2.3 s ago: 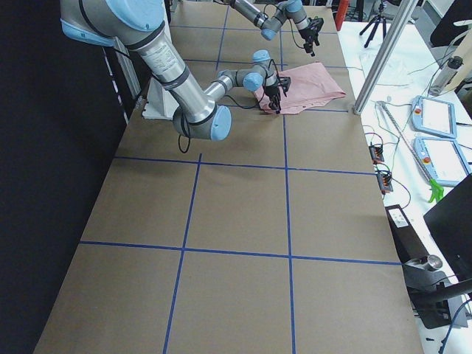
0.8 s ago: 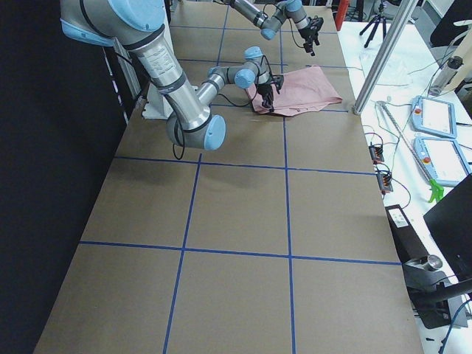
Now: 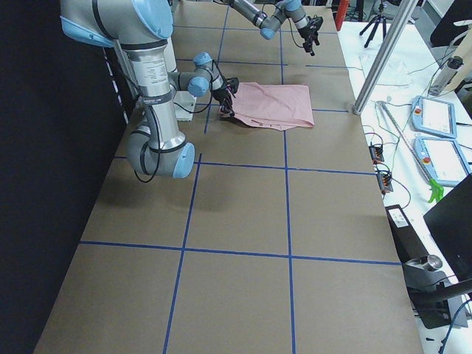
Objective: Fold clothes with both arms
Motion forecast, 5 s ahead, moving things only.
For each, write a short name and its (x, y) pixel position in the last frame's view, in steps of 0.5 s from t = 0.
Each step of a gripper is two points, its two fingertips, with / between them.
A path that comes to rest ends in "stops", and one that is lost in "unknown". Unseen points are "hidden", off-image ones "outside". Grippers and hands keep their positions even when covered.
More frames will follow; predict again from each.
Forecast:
robot's left gripper: (318, 47)/(313, 56) (313, 48)/(307, 56) (284, 58)/(279, 64) (247, 67)/(244, 72) (227, 79)/(227, 83) (226, 81)/(225, 85) stops
robot's right gripper: (233, 116)/(233, 116) (232, 113)/(231, 118) (230, 106)/(228, 119) (230, 105)/(228, 119) (230, 105)/(228, 119) (231, 106)/(228, 119) (231, 107)/(228, 121) (231, 107)/(228, 121) (230, 108)/(227, 121) (226, 107)/(221, 117) (227, 111)/(222, 119)

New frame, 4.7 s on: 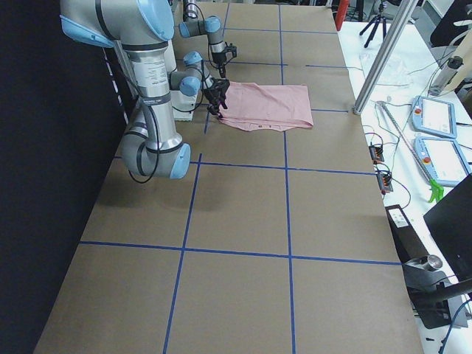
pink shirt: (268, 106) (268, 106) (268, 106) (268, 106) (268, 106) (263, 105) (256, 104) (250, 104) (244, 105) (246, 107) (248, 108)
robot's left gripper: (225, 84)/(225, 84) (226, 84)/(226, 84) (226, 84)/(226, 84) (226, 84)/(226, 84) (226, 84)/(226, 84) (226, 83)/(225, 83) (218, 66)/(218, 67) (208, 47)/(208, 47) (214, 57)/(213, 57) (232, 66)/(232, 66) (262, 72)/(262, 73)
robot's right gripper: (226, 110)/(222, 118) (228, 112)/(223, 120) (228, 115)/(224, 123) (228, 116)/(225, 122) (228, 119)/(226, 121) (227, 119)/(227, 119) (222, 103)/(222, 103) (212, 91)/(212, 91) (216, 96)/(216, 96) (236, 105)/(236, 105) (261, 113)/(261, 114)

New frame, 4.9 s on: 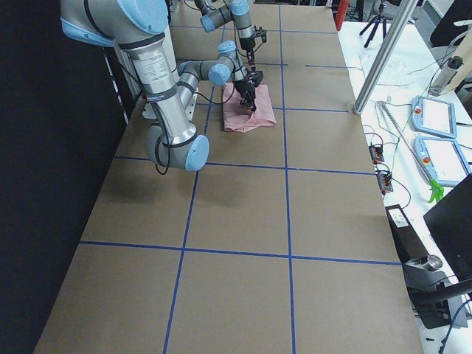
robot's left gripper: (252, 71)/(252, 71) (289, 68)/(288, 73) (287, 57)/(283, 64) (285, 36)/(278, 43) (287, 1)/(278, 10) outside/(269, 0) outside/(261, 3) outside/(260, 2) outside stops
robot's right gripper: (253, 110)/(253, 111) (291, 125)/(289, 130) (296, 123)/(295, 135) (288, 131)/(290, 145) (281, 180)/(288, 199) (244, 240)/(245, 267) (230, 255)/(227, 283) (237, 243)/(235, 270) stops

